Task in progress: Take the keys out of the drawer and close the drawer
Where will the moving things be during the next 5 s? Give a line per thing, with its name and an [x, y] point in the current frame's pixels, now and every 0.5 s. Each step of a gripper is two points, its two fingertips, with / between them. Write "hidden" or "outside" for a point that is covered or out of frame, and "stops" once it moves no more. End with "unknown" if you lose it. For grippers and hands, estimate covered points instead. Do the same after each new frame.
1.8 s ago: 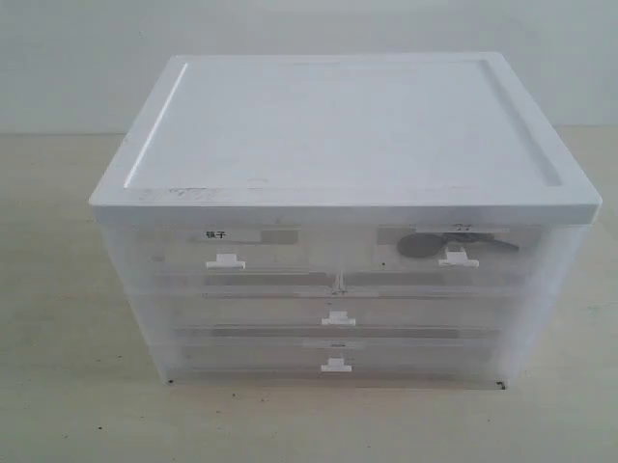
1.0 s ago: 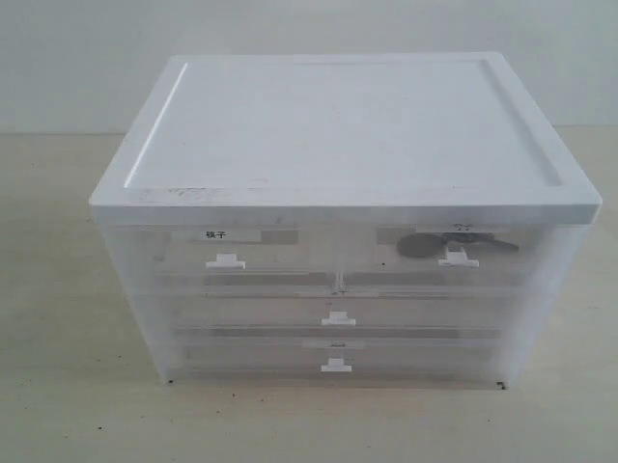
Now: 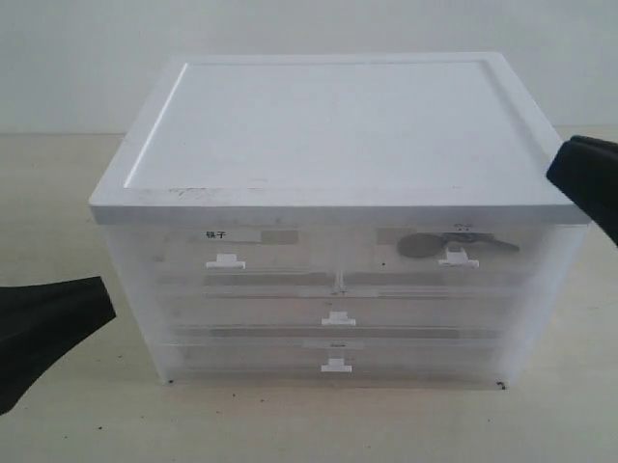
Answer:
robot's left gripper: [113, 291]/[115, 296] [154, 298]/[156, 302] stops
robot's right gripper: [555, 154]/[555, 154] [490, 195]/[490, 195] outside outside [611, 197]/[612, 196] [499, 380]/[499, 310] [478, 337]/[474, 277] [456, 321]/[450, 264] [444, 285]/[449, 228] [456, 299]/[452, 246] [465, 257]/[465, 255]

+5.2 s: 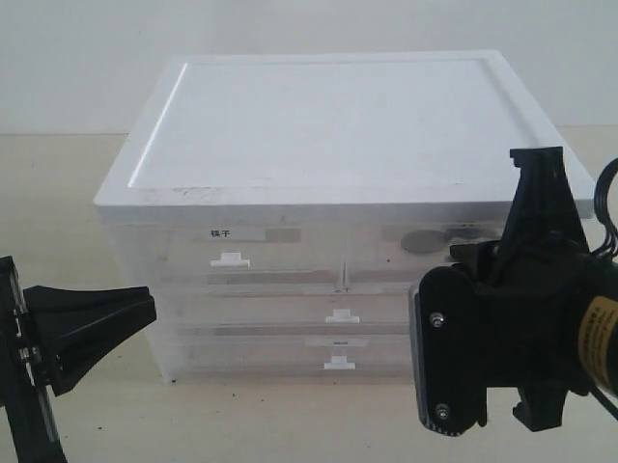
robot's left gripper: [155, 298]/[157, 302] [142, 272]/[145, 275] [135, 247]/[138, 250] [136, 248]/[139, 251] [137, 249]/[139, 252] [138, 252]/[141, 255] [138, 252]/[141, 255] [138, 252]/[141, 255] [138, 252]/[141, 255] [142, 258]/[145, 261] [147, 265]/[149, 269]
robot's right gripper: [466, 258]/[466, 256] [463, 271]/[463, 270] [458, 282]/[458, 281] [474, 309]/[474, 308] [466, 281]/[468, 245] [466, 274]/[468, 242] [464, 247]/[463, 245] [469, 305]/[469, 304] [462, 269]/[462, 268] [531, 228]/[582, 119] [539, 371]/[542, 280]

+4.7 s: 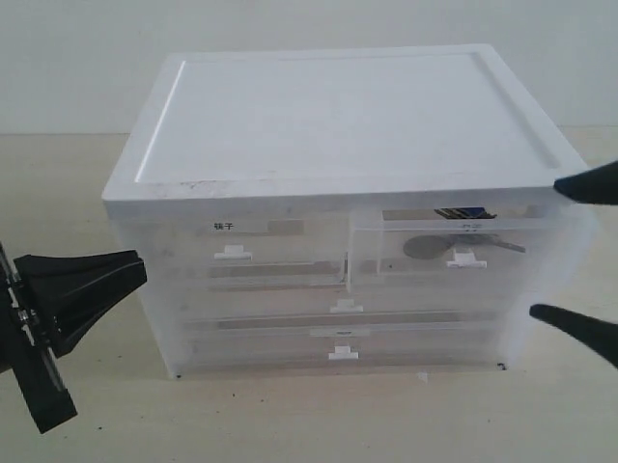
bunch of keys with blue fob: [461, 233] [461, 233] [461, 233] [462, 233] [462, 233] [465, 239] [470, 252] stops
small clear plastic drawer: [459, 240] [459, 240] [459, 241] [460, 242] [460, 243] [463, 248] [468, 258] stops
robot's right gripper: [537, 311]/[560, 193] [480, 321]/[483, 256] [469, 290]/[476, 235] [458, 281]/[468, 227] [472, 257]/[472, 239] [481, 304]/[481, 303] [488, 323]/[488, 322] [462, 366]/[481, 299] [381, 269]/[429, 184] [487, 272]/[526, 186] [443, 281]/[459, 199]

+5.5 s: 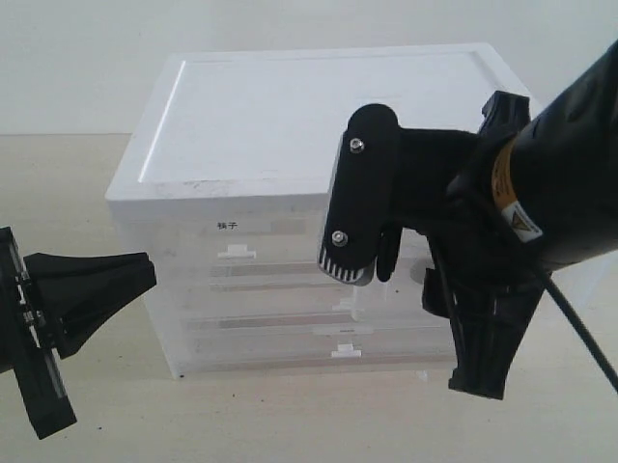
bunch of keys with blue fob: [470, 252] hidden hidden hidden hidden hidden [499, 371] stops
small clear plastic drawer: [468, 258] [481, 280] [494, 302] [501, 318] [498, 328] [495, 335] stops
white-topped plastic drawer cabinet: [349, 205] [358, 215] [368, 225] [377, 228] [386, 222] [393, 217] stops
robot's left gripper: [155, 264]/[157, 268] [155, 264]/[157, 268] [160, 272]/[162, 276] [234, 268]/[236, 272] [237, 238]/[240, 241] [237, 238]/[240, 241] [234, 236]/[237, 239] [170, 210]/[173, 213] [147, 187]/[150, 190] stops
robot's right gripper: [434, 297]/[443, 232] [448, 281]/[449, 269] [486, 328]/[486, 316] [478, 317]/[478, 306] [475, 364]/[474, 355] [449, 415]/[450, 318] [609, 106]/[610, 104] [615, 204]/outside [462, 315]/[509, 249] [435, 314]/[490, 257] [454, 359]/[514, 301]

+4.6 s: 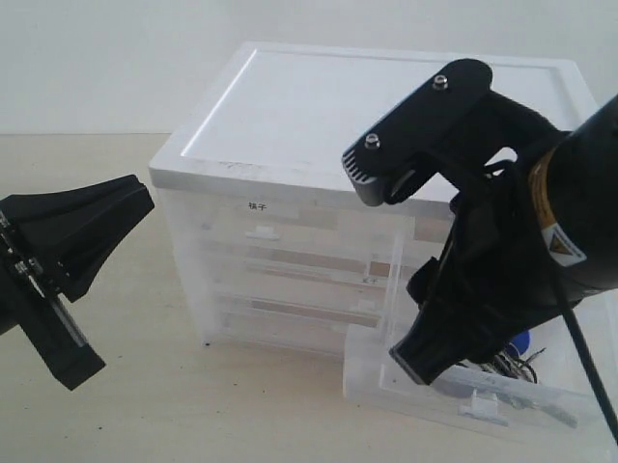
bunch of keys with blue fob: [499, 371] [499, 371] [499, 371] [499, 371] [499, 371] [497, 377] [501, 402] [516, 395] stops
small clear plastic drawer: [492, 333] [492, 333] [492, 333] [492, 333] [492, 333] [491, 337] [493, 360] [502, 353] stops
robot's right gripper: [432, 315]/[489, 258] [455, 357]/[515, 300] [465, 361]/[510, 315] [504, 304]/[523, 285] [435, 319]/[519, 253] [465, 354]/[547, 307] [441, 393]/[517, 344] [501, 355]/[530, 332] [514, 298]/[515, 297] [491, 376]/[566, 320] [493, 385]/[560, 336]

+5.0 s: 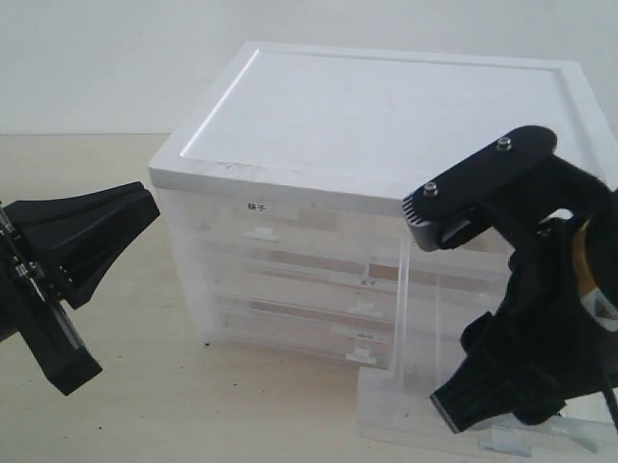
bunch of keys with blue fob: [519, 396] [522, 390] [523, 380] [510, 365] [497, 367] [496, 367] [512, 355] [514, 304] [500, 222] [359, 232] [326, 268]
robot's left gripper: [152, 194]/[155, 197] [152, 194]/[155, 197] [152, 194]/[155, 197] [152, 194]/[155, 197] [152, 194]/[155, 197] [152, 194]/[155, 197] [153, 195]/[156, 198] [153, 195]/[156, 198] [153, 195]/[156, 198] [153, 195]/[156, 198] [141, 187]/[144, 190]
robot's right gripper: [493, 385]/[560, 336] [516, 360]/[518, 359] [521, 304]/[522, 304] [499, 238]/[499, 238] [491, 257]/[502, 248] [489, 371]/[561, 310] [472, 350]/[489, 333] [506, 283]/[525, 266] [454, 185]/[475, 168] [301, 172]/[321, 157] [271, 231]/[288, 216]

